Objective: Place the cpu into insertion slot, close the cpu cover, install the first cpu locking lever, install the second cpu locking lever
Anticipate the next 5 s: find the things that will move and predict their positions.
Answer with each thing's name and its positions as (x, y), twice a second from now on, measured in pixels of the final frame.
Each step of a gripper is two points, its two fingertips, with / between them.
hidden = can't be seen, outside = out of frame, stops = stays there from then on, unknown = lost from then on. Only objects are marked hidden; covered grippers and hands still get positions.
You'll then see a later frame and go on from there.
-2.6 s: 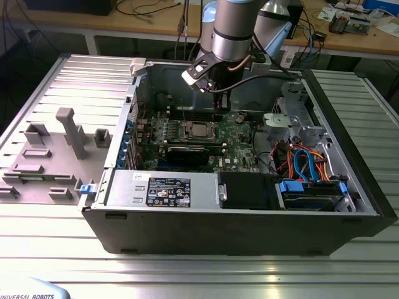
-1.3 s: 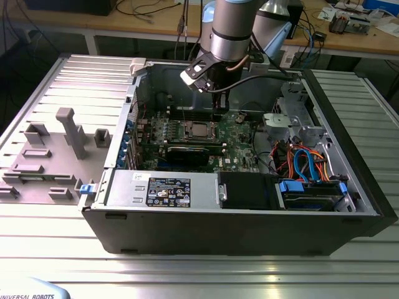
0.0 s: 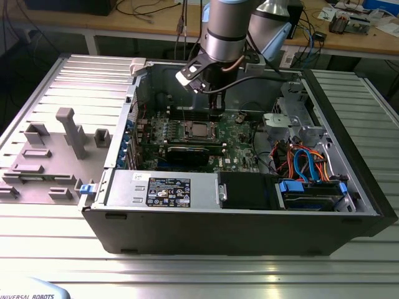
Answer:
thin metal cpu locking lever: (213, 125) (212, 125) (211, 125) (211, 125) (209, 126) (208, 126) (207, 126) (205, 127) (204, 128) (202, 130) (201, 132)
gripper: (213, 120)/(212, 120) (211, 121)/(211, 121) (209, 121)/(209, 121) (208, 122)/(208, 121) (206, 122)/(206, 122) (205, 123)/(205, 123) (204, 123)/(204, 123) (202, 124)/(202, 124) (198, 126)/(198, 125) (195, 126)/(195, 126) (192, 128)/(192, 127)

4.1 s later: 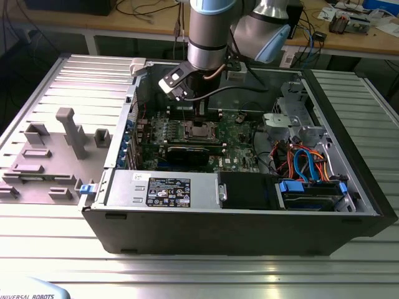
thin metal cpu locking lever: (203, 128) (202, 130) (200, 133) (199, 135) stops
gripper: (198, 126)/(198, 126) (195, 127)/(195, 126) (192, 128)/(192, 128) (191, 130)/(191, 130) (189, 131)/(189, 131) (190, 131)/(190, 131) (190, 129)/(190, 129) (193, 129)/(193, 129) (201, 130)/(201, 129) stops

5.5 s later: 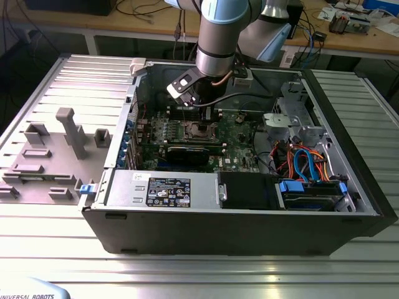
gripper: (202, 130)/(202, 130) (202, 129)/(202, 128) (203, 127)/(203, 127) (203, 125)/(203, 124) (203, 124)/(203, 124) (202, 124)/(202, 124) (202, 124)/(202, 124) (202, 123)/(202, 123) (205, 120)/(205, 120) stops

